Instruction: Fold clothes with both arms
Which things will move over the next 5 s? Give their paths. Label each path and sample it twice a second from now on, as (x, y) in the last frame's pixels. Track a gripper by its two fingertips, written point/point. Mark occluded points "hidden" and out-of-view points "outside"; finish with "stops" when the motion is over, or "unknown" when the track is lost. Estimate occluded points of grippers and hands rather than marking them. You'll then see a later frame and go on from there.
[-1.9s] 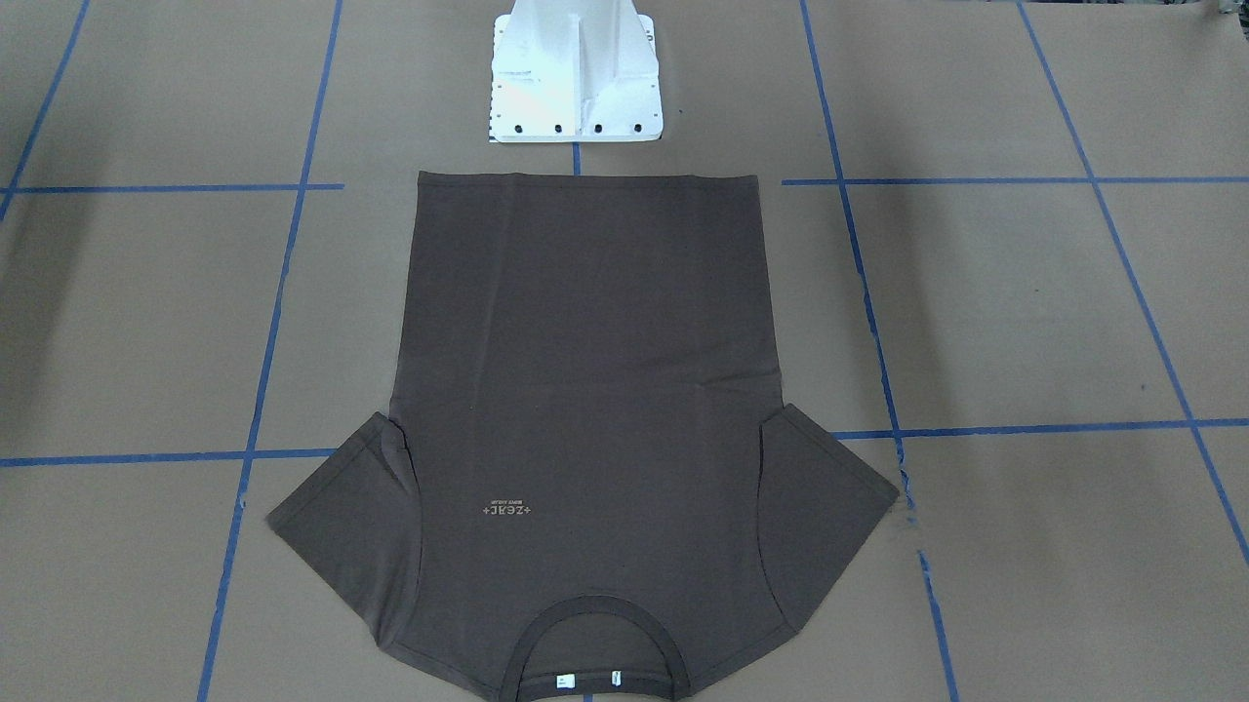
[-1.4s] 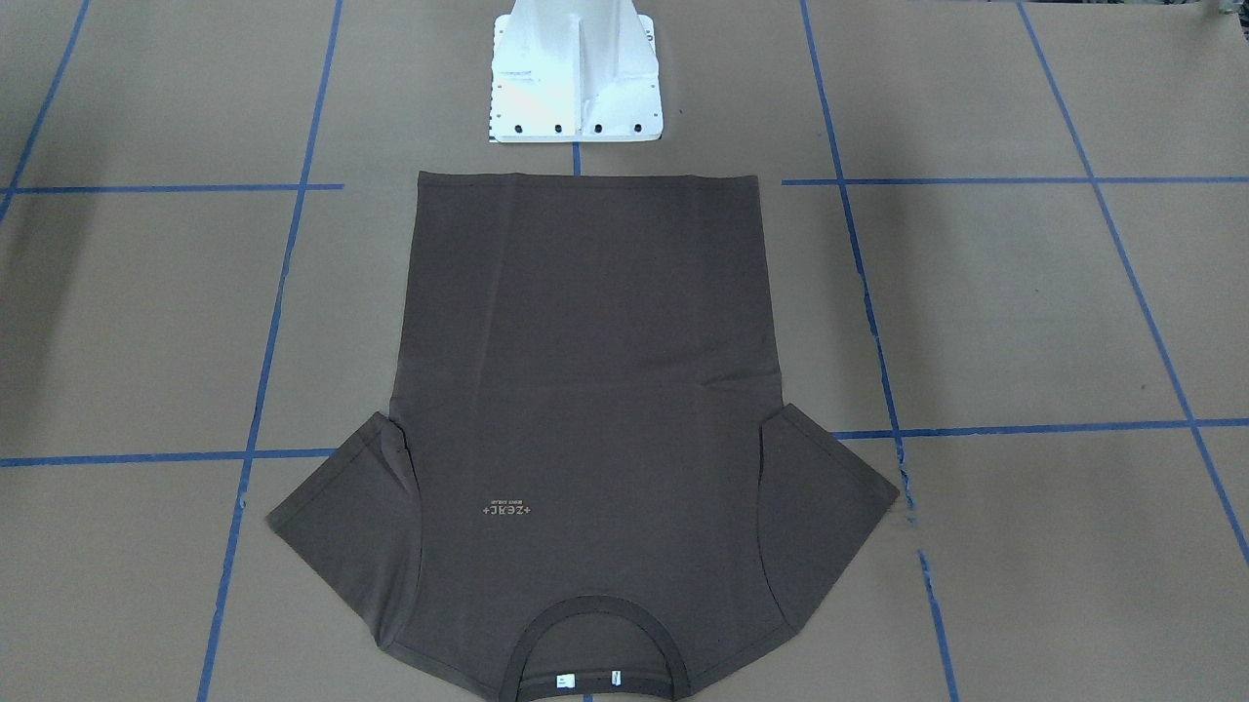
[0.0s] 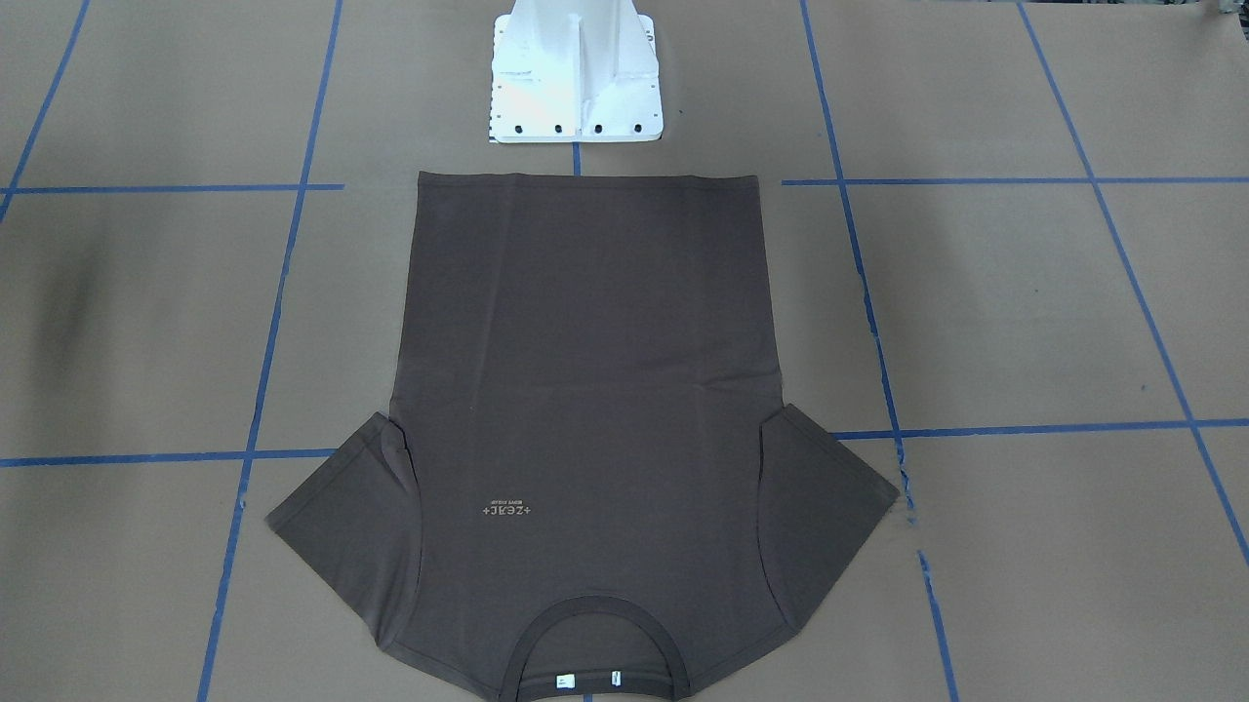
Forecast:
robot's right gripper: outside (180, 493)/(108, 502) (280, 504)/(221, 510) (299, 521)/(245, 526) (307, 520)/(257, 526) (307, 520)/(260, 525) (306, 519)/(269, 524) (299, 523)/(298, 524) (371, 531)/(369, 531) (451, 516)/(449, 516) (486, 511)/(468, 510)

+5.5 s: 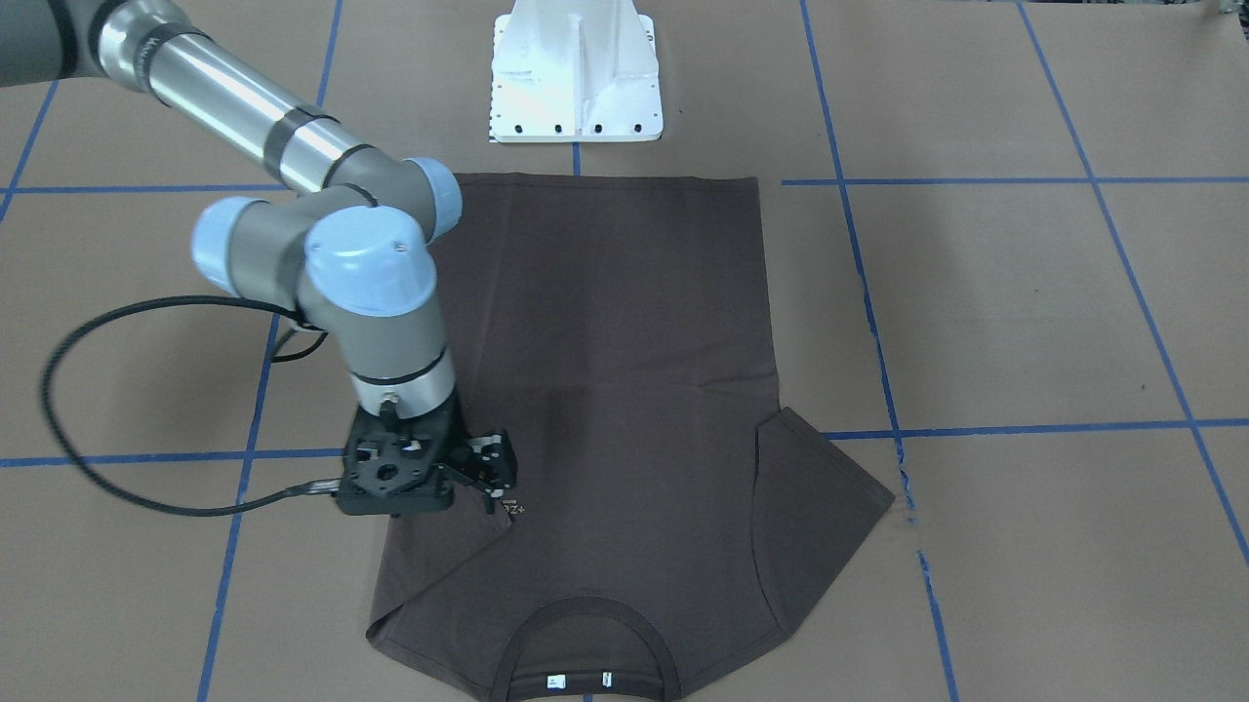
robot's left gripper: outside (1223, 403)/(1137, 373) (1047, 471)/(999, 462) (939, 495)/(899, 494) (905, 499)/(869, 501) (900, 499)/(865, 501) (893, 499)/(864, 500) (882, 498)/(862, 498) (860, 500)/(859, 500) (822, 504)/(820, 504) (769, 492)/(768, 492)
robot's right gripper: (490, 507)/(410, 510) (315, 452)/(214, 469) (163, 433)/(65, 461) (135, 431)/(36, 460) stops

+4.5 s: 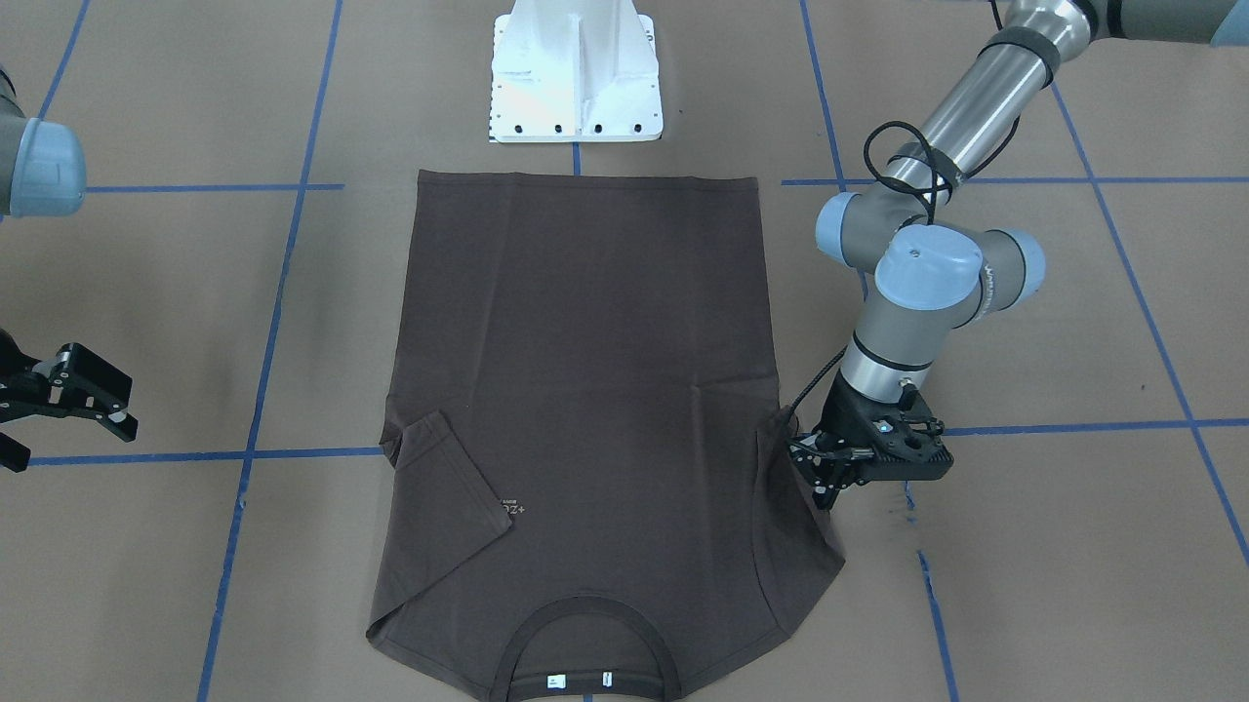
robot's left gripper: (822, 504)/(820, 504) (769, 492)/(768, 492) (735, 475)/(732, 476) (761, 461)/(706, 459) (785, 397)/(715, 386) (801, 290)/(738, 278) (787, 207)/(734, 201) (762, 191)/(734, 190) (763, 193)/(737, 194) (757, 193)/(737, 193) (744, 190)/(743, 190)
robot's right gripper: (132, 434)/(33, 462) (132, 434)/(33, 462) (133, 434)/(34, 461) (182, 418)/(88, 443) (383, 319)/(306, 327) (469, 187)/(407, 191) (472, 153)/(414, 156) stops

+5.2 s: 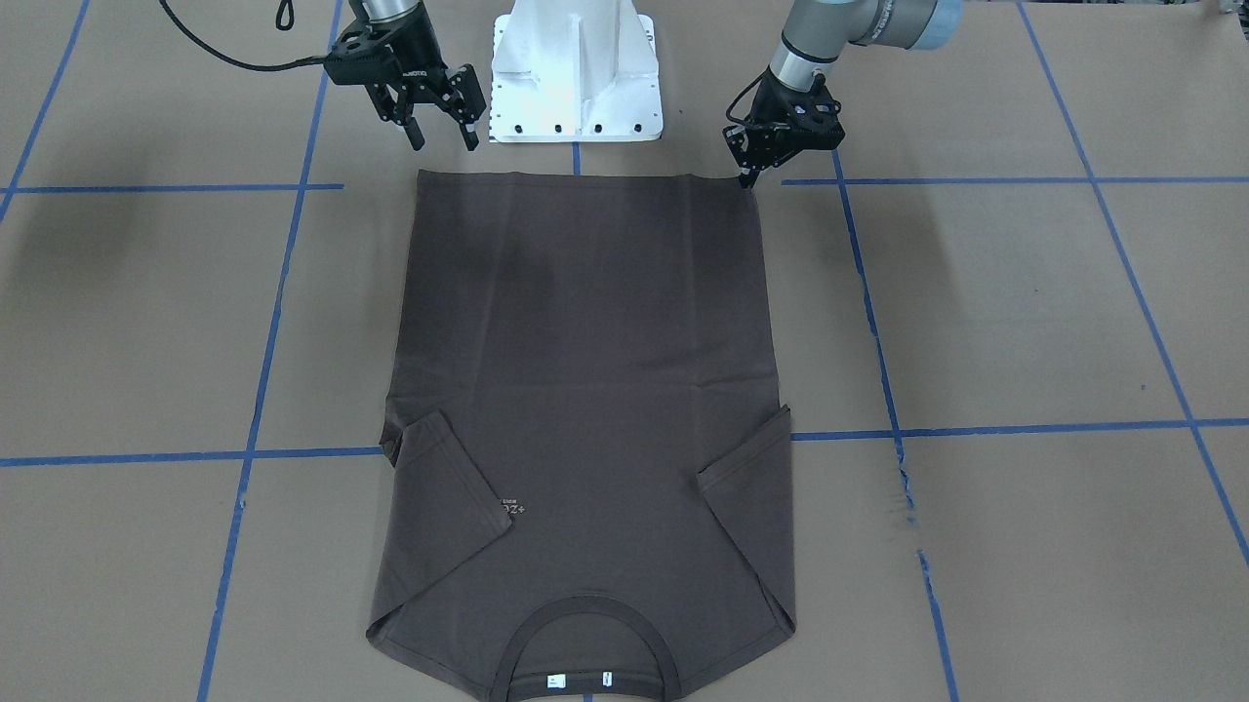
dark brown T-shirt: (586, 439) (586, 439) (586, 439) (586, 439) (586, 439) (586, 404) (588, 349) (589, 294) (593, 326) (598, 366) (602, 401)
robot's left gripper: (743, 188)/(742, 188) (735, 186)/(734, 186) (731, 185)/(731, 185) (731, 184)/(730, 184) (731, 184)/(730, 184) (731, 184)/(730, 184) (723, 127)/(722, 127) (733, 18)/(732, 18) (753, 130)/(752, 130) (806, 284)/(805, 284) (814, 398)/(813, 398)
robot's right gripper: (473, 149)/(422, 149) (456, 168)/(418, 163) (448, 177)/(416, 173) (445, 181)/(412, 176) (443, 185)/(412, 180) (431, 184)/(429, 183) (414, 140)/(413, 140) (394, 53)/(393, 53) (409, 122)/(408, 122) (393, 266)/(391, 266) (402, 402)/(400, 402)

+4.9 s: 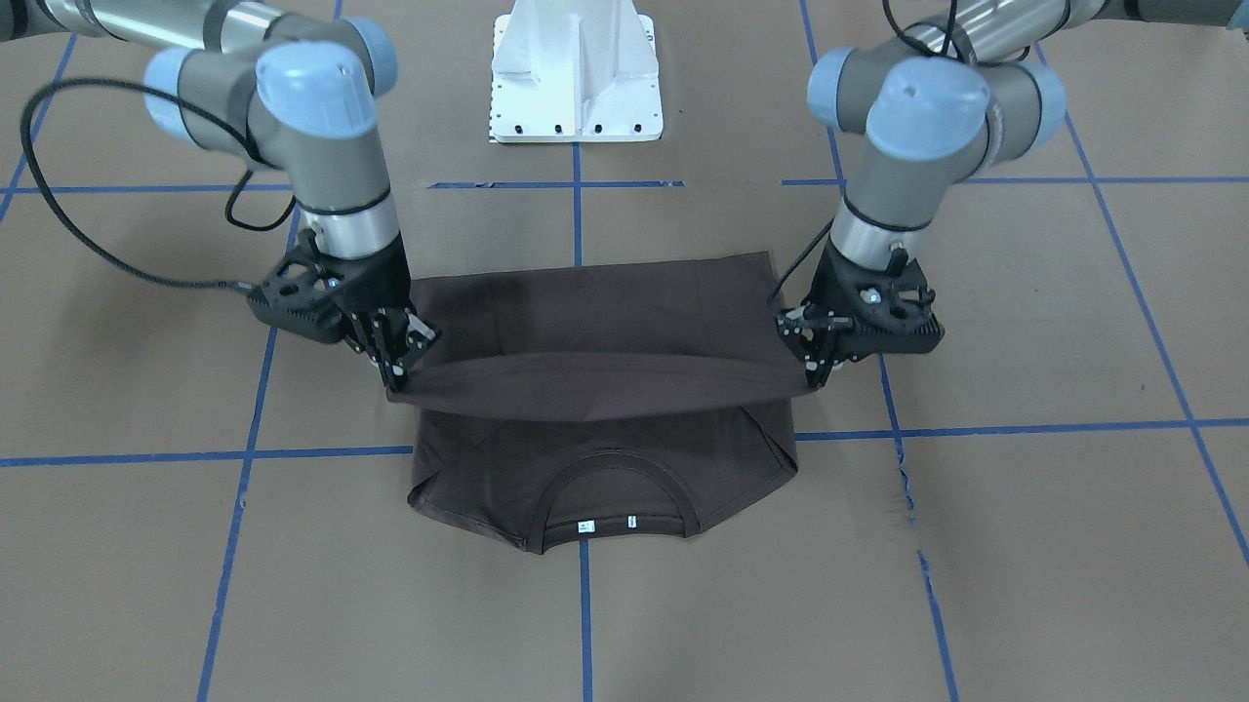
dark brown T-shirt: (601, 400) (607, 407) (611, 411) (611, 411) (611, 411) (611, 411) (611, 411) (611, 411) (646, 432) (685, 454) (697, 475)
robot's left gripper: (814, 381)/(813, 381) (823, 456)/(822, 456) (826, 468)/(815, 468) (849, 446)/(785, 440) (852, 345)/(786, 335) (818, 300)/(788, 298) (786, 287)/(765, 286) (768, 285)/(768, 285) (810, 315)/(809, 315) (901, 453)/(900, 453) (917, 575)/(917, 575)
robot's right gripper: (399, 383)/(397, 383) (402, 454)/(401, 453) (405, 464)/(397, 461) (421, 458)/(366, 447) (416, 438)/(343, 429) stops

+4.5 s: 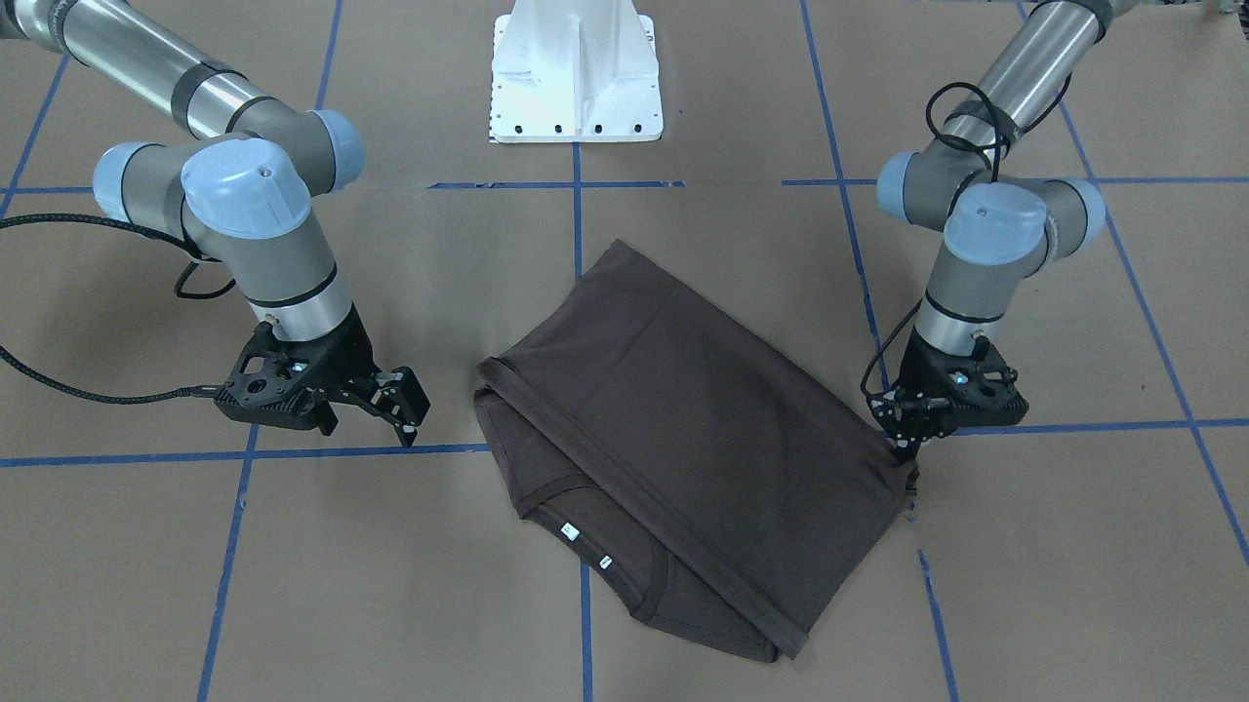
dark brown T-shirt: (685, 454) (697, 475) (708, 495) (710, 499) (710, 499) (710, 499) (710, 499) (702, 492) (658, 451) (613, 411) (590, 389)
robot's left gripper: (901, 453)/(900, 453) (917, 575)/(917, 575) (944, 578)/(901, 574) (959, 551)/(883, 539) (957, 546)/(881, 535) (959, 545)/(883, 534) (960, 545)/(885, 533) (961, 542)/(886, 530) (959, 535)/(883, 522) stops
robot's right gripper: (409, 441)/(337, 431) (413, 439)/(340, 429) (471, 420)/(398, 414) (541, 424)/(491, 419) (553, 434)/(517, 429) (548, 439)/(514, 435) (546, 439)/(516, 435) (537, 437)/(535, 437) (541, 419)/(540, 419) (499, 300)/(498, 300) (451, 252)/(450, 252)

